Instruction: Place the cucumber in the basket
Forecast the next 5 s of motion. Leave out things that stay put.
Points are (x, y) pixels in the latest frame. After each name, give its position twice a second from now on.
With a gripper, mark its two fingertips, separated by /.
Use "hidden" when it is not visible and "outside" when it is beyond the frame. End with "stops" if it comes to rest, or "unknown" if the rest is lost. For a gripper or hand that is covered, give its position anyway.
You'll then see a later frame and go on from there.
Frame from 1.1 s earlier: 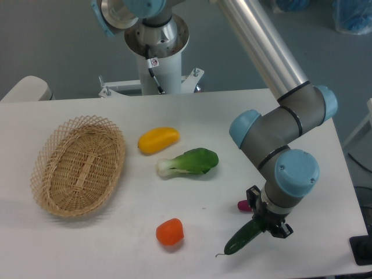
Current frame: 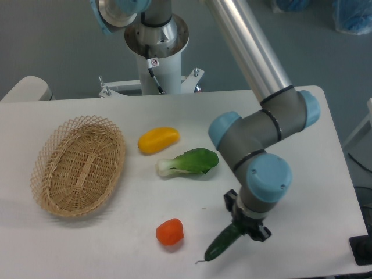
dark green cucumber: (228, 237) (178, 215) (120, 188) (94, 174) (94, 176) stops
gripper: (244, 231)/(240, 226) (190, 206)/(186, 201) (131, 180)/(127, 175) (105, 169)/(102, 164) (99, 166)/(95, 159) (99, 172)/(84, 148) (127, 183)/(108, 160) (190, 212)/(169, 187) (237, 239)/(214, 212) (272, 253)/(246, 225) (280, 256)/(254, 227)

